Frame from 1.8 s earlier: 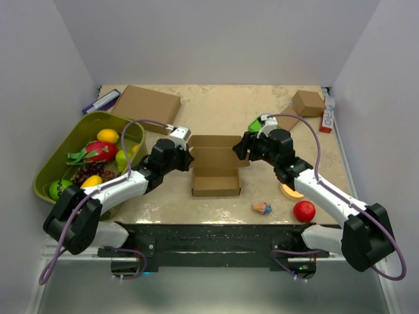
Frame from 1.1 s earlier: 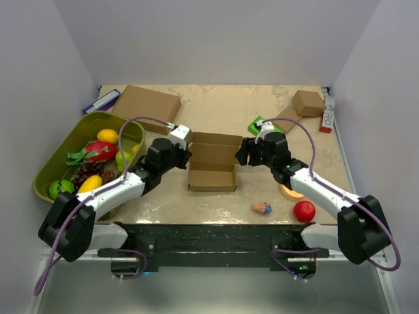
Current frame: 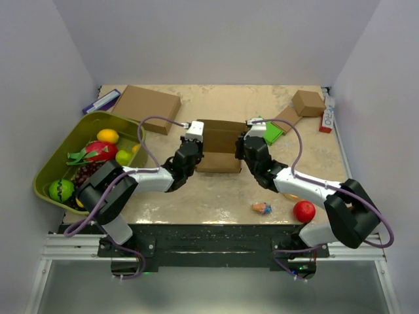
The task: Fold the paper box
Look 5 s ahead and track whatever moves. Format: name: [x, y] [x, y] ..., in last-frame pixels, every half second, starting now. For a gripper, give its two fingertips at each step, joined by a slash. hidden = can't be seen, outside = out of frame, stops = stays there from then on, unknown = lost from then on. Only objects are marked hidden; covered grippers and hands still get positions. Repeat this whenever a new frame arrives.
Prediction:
brown paper box: [220, 147] [223, 154] [223, 157] [221, 157] [219, 156] [218, 155] [218, 157] [216, 162] [215, 170] [213, 178] [213, 182]
robot's left gripper: [199, 137]/[199, 137] [201, 145]/[201, 145] [200, 151]/[208, 152] [192, 149]/[210, 153] [188, 141]/[204, 145] [190, 141]/[203, 144] [196, 146]/[198, 146] [196, 149]/[196, 149] [195, 154]/[195, 154] [193, 162]/[193, 162] [183, 170]/[196, 177]
robot's right gripper: [237, 142]/[237, 142] [239, 150]/[239, 150] [241, 155]/[241, 155] [240, 157]/[241, 157] [240, 157]/[240, 157] [239, 158]/[240, 158] [239, 157]/[239, 157] [234, 161]/[248, 161] [237, 162]/[258, 159] [223, 159]/[242, 157] [218, 163]/[236, 161]

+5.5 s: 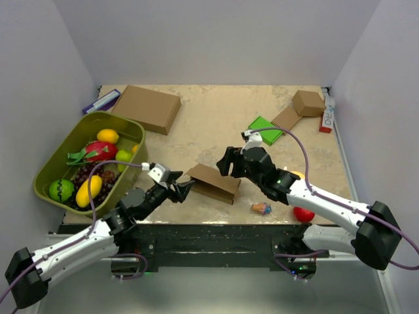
robot's left gripper: [183, 172]/[194, 180] [201, 163]/[210, 169] [202, 186]/[209, 190] [191, 159]/[206, 166] [181, 170]/[198, 174] [179, 172]/[194, 174] [185, 186]/[198, 185] [197, 187]/[203, 186] [200, 180]/[205, 178] [191, 185]/[196, 181] [188, 188]/[192, 184]
robot's right gripper: [217, 163]/[233, 162] [217, 173]/[229, 171] [222, 186]/[234, 185] [226, 184]/[244, 184] [233, 187]/[241, 189] [240, 187]/[240, 187] [241, 187]/[241, 187] [241, 186]/[243, 186] [208, 186]/[227, 174] [200, 207]/[217, 188] [207, 200]/[221, 186]

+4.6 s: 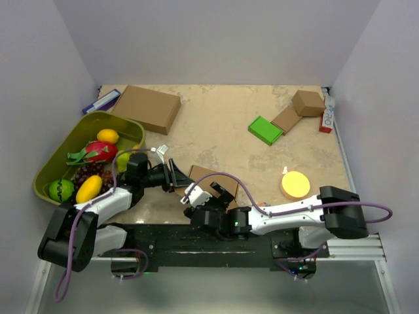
brown paper box: [210, 186] [214, 179] [217, 172] [219, 166] [216, 162] [216, 162] [216, 162] [217, 162] [218, 161] [219, 162] [220, 165]
robot's left gripper: [190, 186]/[194, 182] [188, 188]/[192, 184] [181, 178]/[187, 173] [169, 136]/[181, 138] [172, 142]/[184, 147] [186, 134]/[199, 144] [189, 141]/[199, 150] [196, 146]/[200, 150] [198, 148]/[199, 149] [199, 149]/[200, 149] [200, 151]/[201, 152]
robot's right gripper: [201, 204]/[218, 187] [207, 200]/[220, 187] [209, 197]/[218, 186] [215, 173]/[224, 166] [210, 162]/[227, 149] [227, 167]/[249, 157] [229, 169]/[246, 163] [236, 170]/[241, 169] [239, 168]/[241, 168] [238, 169]/[243, 168] [237, 164]/[249, 162]

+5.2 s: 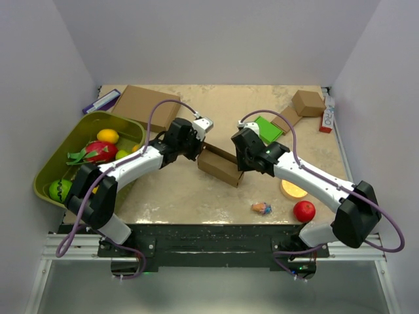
robot's right gripper: [241, 164]/[249, 163] [244, 164]/[247, 164] [246, 164]/[247, 164] [243, 167]/[249, 167] [246, 171]/[249, 171] [245, 172]/[245, 172] [245, 172]/[245, 172] [245, 172]/[246, 172] [243, 171]/[244, 171] [244, 170]/[244, 170] [243, 174]/[244, 174]

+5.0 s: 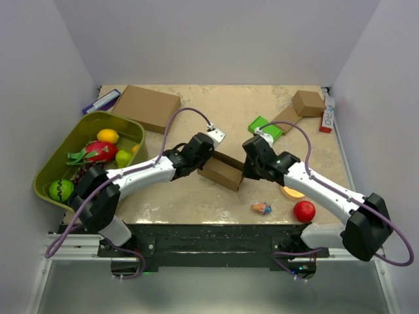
brown paper box: [222, 170] [221, 171] [217, 175] [211, 177] [210, 179] stops
robot's left gripper: [201, 157]/[201, 157] [201, 157]/[201, 157] [198, 157]/[207, 164] [188, 161]/[202, 170] [183, 167]/[197, 173] [187, 170]/[191, 172] [189, 170]/[190, 171] [189, 169]/[190, 169] [190, 169]/[191, 169] [184, 164]/[195, 168] [186, 167]/[193, 170]
robot's right gripper: [243, 173]/[244, 173] [242, 177]/[242, 177] [242, 177]/[242, 177] [236, 176]/[237, 176] [235, 176]/[235, 176] [235, 176]/[236, 176] [236, 177]/[236, 177] [231, 176]/[238, 175] [237, 175]/[238, 174] stops

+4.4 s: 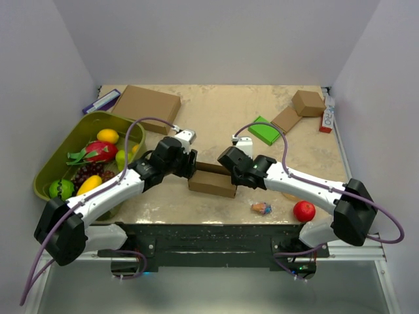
brown paper box: [213, 180] [213, 180] [213, 179] [214, 179] [215, 179] [221, 180] [223, 179] [224, 180] [226, 180] stops
robot's left gripper: [184, 164]/[196, 169] [185, 167]/[193, 170] [190, 169]/[190, 169] [192, 168]/[192, 168] [193, 169]/[193, 169] [198, 169]/[198, 169] [200, 167]/[200, 167] [200, 166]/[200, 166] [200, 166]/[200, 166] [204, 167]/[204, 167] [205, 168]/[205, 168]
robot's right gripper: [239, 177]/[239, 177] [239, 177]/[239, 177] [239, 177]/[239, 176] [240, 176]/[240, 176] [241, 176]/[242, 176] [235, 174]/[253, 172] [222, 176]/[236, 170] [212, 189]/[223, 181] [216, 187]/[227, 179] [218, 185]/[228, 178] [219, 183]/[229, 177]

